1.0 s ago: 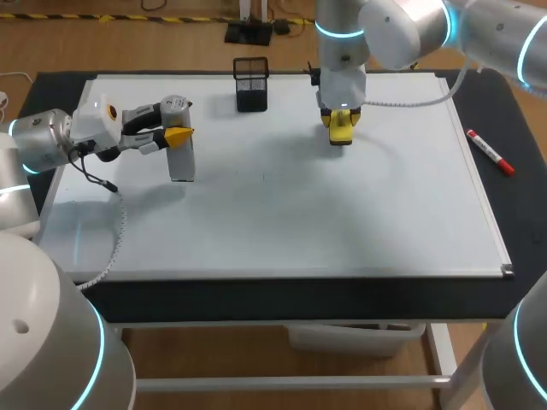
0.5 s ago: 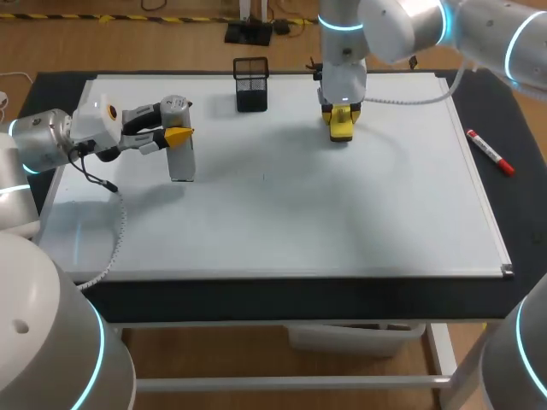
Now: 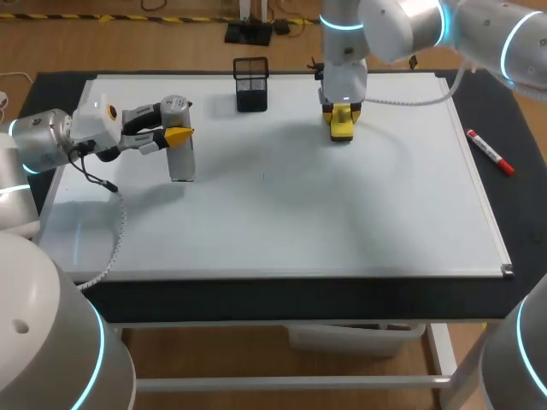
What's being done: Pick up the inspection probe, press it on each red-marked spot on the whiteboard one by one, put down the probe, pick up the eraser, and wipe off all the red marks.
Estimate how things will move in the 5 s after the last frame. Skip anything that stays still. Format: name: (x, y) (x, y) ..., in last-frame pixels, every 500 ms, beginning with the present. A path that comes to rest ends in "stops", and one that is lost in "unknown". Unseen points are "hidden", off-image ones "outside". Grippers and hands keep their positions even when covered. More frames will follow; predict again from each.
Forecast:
gray inspection probe: (179, 138) (179, 138) (179, 138) (179, 138) (179, 138) (179, 138) (179, 138) (179, 138) (187, 120) (204, 82) (221, 44)
robot's left gripper: (184, 116) (184, 116) (184, 116) (184, 116) (184, 116) (184, 116) (184, 116) (184, 116) (194, 96) (209, 51) (228, 18)
robot's right gripper: (342, 120) (343, 121) (350, 114) (381, 105) (406, 85) (429, 75) (436, 73) stops

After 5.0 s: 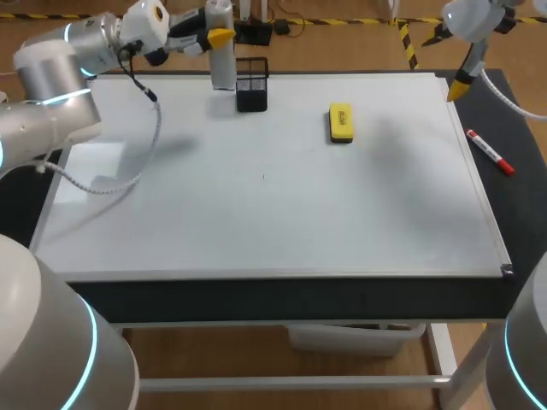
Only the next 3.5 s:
gray inspection probe: (221, 44) (236, 35) (247, 29) (249, 35) (249, 44) (251, 54) (253, 63) (253, 67)
robot's left gripper: (228, 18) (245, 3) (253, 5) (255, 10) (256, 19) (256, 29) (260, 37) (259, 41)

